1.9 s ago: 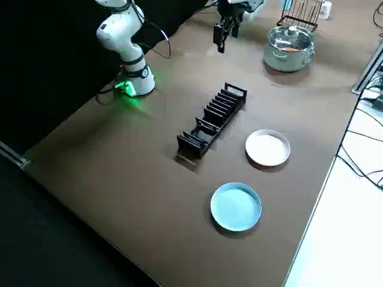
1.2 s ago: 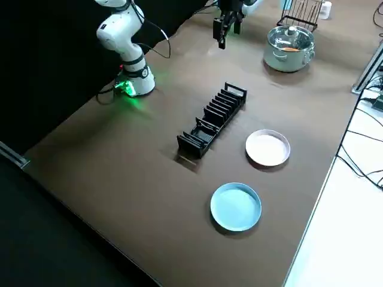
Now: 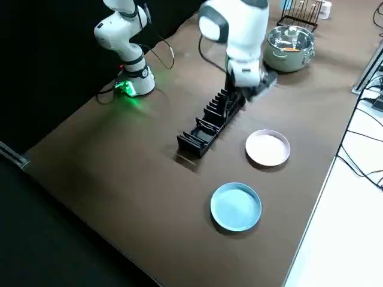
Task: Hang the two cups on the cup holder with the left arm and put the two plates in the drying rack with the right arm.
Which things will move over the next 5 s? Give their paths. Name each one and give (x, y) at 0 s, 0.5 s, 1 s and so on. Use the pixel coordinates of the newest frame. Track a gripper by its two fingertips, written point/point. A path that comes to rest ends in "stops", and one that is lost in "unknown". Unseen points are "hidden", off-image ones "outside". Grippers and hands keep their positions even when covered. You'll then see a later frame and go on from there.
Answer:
light blue plate: (236, 207) (236, 207) (236, 207) (236, 207) (236, 207) (234, 198) (229, 178) (224, 159) (216, 142) (205, 127) (196, 126)
light blue cup: (285, 4) (285, 4) (285, 4) (285, 4) hidden hidden hidden hidden hidden (309, 0) (307, 2)
robot's left gripper: outside outside outside (285, 2)/outside (290, 0)/outside outside outside outside outside outside outside
robot's right gripper: (225, 119)/(240, 106) (220, 164)/(235, 152) (204, 201)/(218, 193) (209, 204)/(222, 196) (207, 207)/(221, 200) (212, 210)/(217, 207) (217, 207)/(217, 206) (212, 176)/(212, 175) (213, 139)/(213, 138) (209, 120)/(209, 120) (199, 134)/(199, 134)

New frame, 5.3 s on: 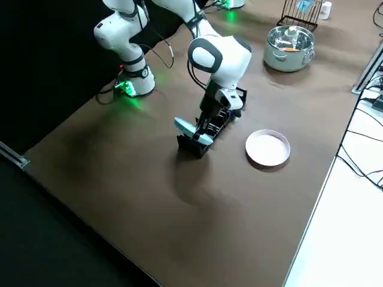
light blue plate: (193, 131) (197, 130) (201, 128) (200, 129) (199, 131) stops
pale pink plate: (267, 148) (267, 148) (267, 148) (267, 148) (267, 148) (267, 148) (267, 148) (267, 148) (268, 148) (269, 146) (253, 132)
white cup: (324, 10) (324, 10) (324, 10) (326, 9) (327, 9) (329, 8) (327, 5) (324, 2) (322, 0) (320, 2) (319, 4)
robot's left gripper: outside outside (323, 5)/outside (324, 8)/outside (323, 10)/(326, 4) (327, 8)/(329, 2) outside outside outside outside outside
robot's right gripper: (196, 138)/(196, 137) (203, 134)/(203, 133) (204, 133)/(204, 132) (204, 134)/(205, 130) (213, 131)/(216, 125) (228, 126)/(234, 119) (237, 144)/(247, 140) (241, 145)/(250, 143) (245, 149)/(251, 148) (249, 146)/(250, 146) (246, 126)/(247, 126)

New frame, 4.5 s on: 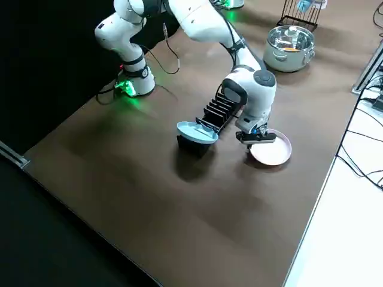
pale pink plate: (270, 147) (254, 133) (239, 118) (225, 107) (219, 108) (213, 110) (209, 112) (209, 115) (209, 117) stops
robot's right gripper: (249, 147)/(250, 147) (246, 128)/(247, 128) (235, 107)/(235, 106) (218, 112)/(218, 111) (209, 115)/(210, 115) (209, 111)/(209, 111) (212, 108)/(212, 108) (212, 111)/(212, 111) (212, 112)/(212, 112) (215, 111)/(216, 111) (228, 90)/(231, 87)

